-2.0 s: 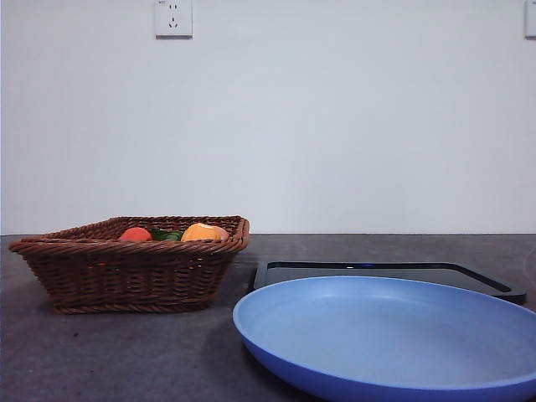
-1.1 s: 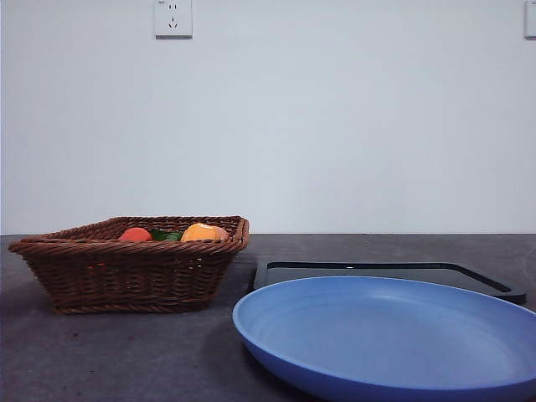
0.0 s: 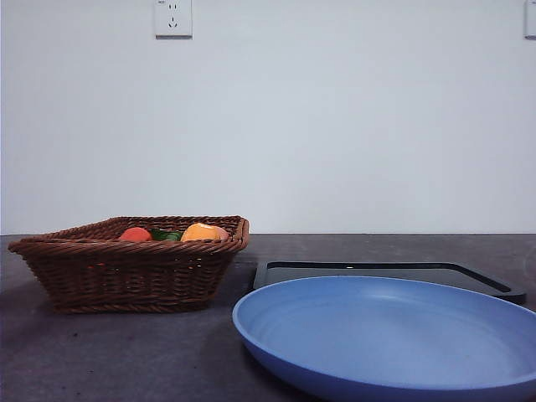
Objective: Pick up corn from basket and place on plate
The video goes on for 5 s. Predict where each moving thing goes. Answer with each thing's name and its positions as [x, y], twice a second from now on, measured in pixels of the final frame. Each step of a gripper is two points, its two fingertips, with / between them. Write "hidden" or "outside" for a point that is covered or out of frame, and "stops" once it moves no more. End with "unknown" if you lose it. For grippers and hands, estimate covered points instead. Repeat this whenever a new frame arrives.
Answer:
orange corn cob: [194, 241] [194, 241] [194, 241] [194, 241] [194, 241] [193, 243] [190, 227] [253, 135] [322, 156] [318, 170] [322, 162]
blue plate: [396, 339] [396, 339] [396, 336] [409, 283] [442, 157] [455, 105] [453, 104] [403, 149] [366, 179] stops
left gripper: outside outside outside outside [148, 199]/[205, 184] [155, 232]/[212, 223] [164, 229]/[211, 231] [226, 142]/[273, 133] [291, 166]/[348, 156] [289, 179]/[350, 168] [292, 146]/[346, 125]
right gripper: outside [476, 265]/[521, 285] [477, 307]/[499, 313] [487, 296]/[499, 297] outside outside outside [456, 167]/[464, 169] [446, 173]/[455, 174] stops

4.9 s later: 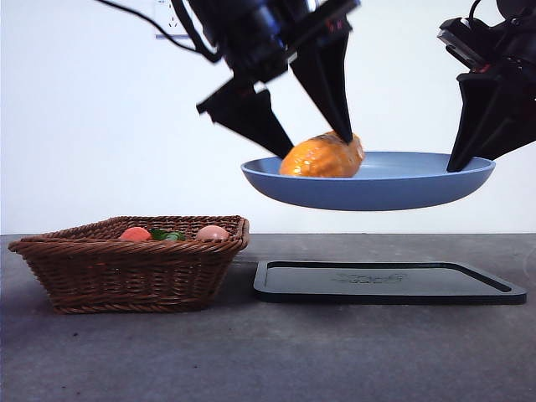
orange corn cob: [322, 159] [323, 170] [336, 223] [337, 251] stops
blue plate: [368, 180] [363, 191] [379, 235] [380, 260] [380, 266] stops
left gripper: [293, 159]/[349, 142] [289, 113]/[338, 82] [251, 51]/[298, 15] [238, 33]/[283, 0] [238, 33]/[281, 1] [244, 26]/[268, 9] [248, 21]/[258, 14] [249, 20]/[258, 14] outside outside outside
right gripper: [450, 172]/[458, 174] [443, 186]/[452, 188] [455, 232]/[462, 234] [451, 259]/[460, 261] [441, 237]/[468, 250] [481, 115]/[496, 124] [507, 27]/[513, 34] [492, 23]/[498, 30] [471, 11]/[478, 19] [459, 3]/[467, 11] outside

